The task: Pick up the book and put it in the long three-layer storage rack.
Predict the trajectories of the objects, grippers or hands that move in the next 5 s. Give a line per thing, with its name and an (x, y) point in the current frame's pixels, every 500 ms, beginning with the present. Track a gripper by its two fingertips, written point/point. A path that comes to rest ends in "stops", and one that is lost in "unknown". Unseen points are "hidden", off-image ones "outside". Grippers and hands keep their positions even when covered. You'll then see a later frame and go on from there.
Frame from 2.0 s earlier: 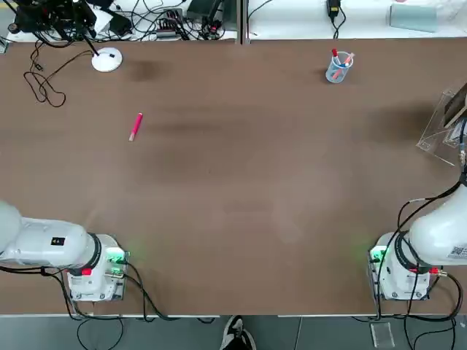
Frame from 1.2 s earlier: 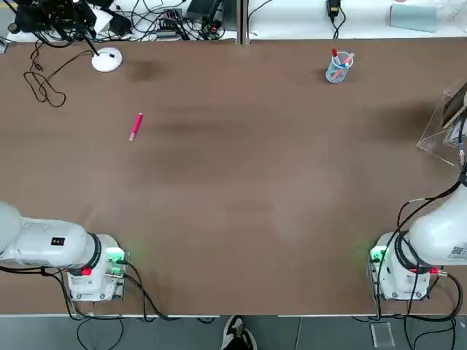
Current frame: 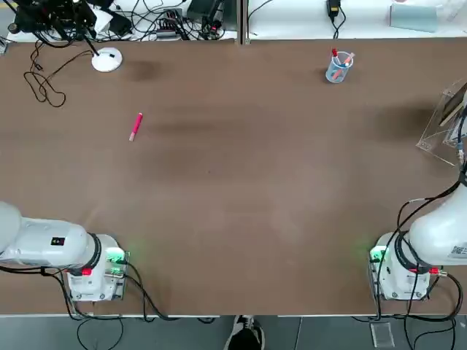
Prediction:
left gripper: (68, 40)/(94, 36) (68, 40)/(94, 36) (68, 40)/(94, 36) (68, 40)/(94, 36) (68, 40)/(94, 36) (68, 40)/(94, 36) (68, 40)/(94, 36) (68, 40)/(94, 36) (68, 40)/(94, 36) (66, 40)/(91, 35) (61, 38)/(85, 33)
right gripper: outside outside outside outside outside (460, 85)/(466, 87) (458, 82)/(466, 84) (456, 79)/(466, 80) (454, 73)/(466, 74) (450, 71)/(466, 73) (436, 68)/(460, 69)

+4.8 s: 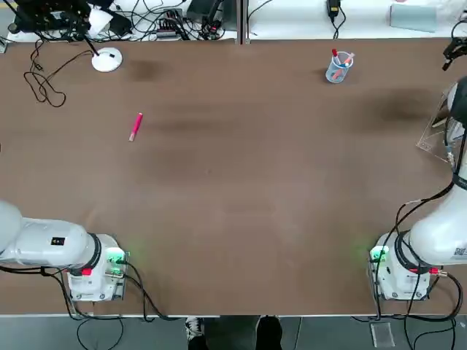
right gripper: (444, 69)/(466, 70) (425, 66)/(450, 66) (406, 62)/(431, 64) (387, 58)/(412, 63) (369, 52)/(395, 58) (369, 38)/(397, 41) (378, 30)/(408, 31) (390, 27)/(420, 28) (401, 24)/(433, 24) (405, 26)/(437, 24) (407, 26)/(439, 24)

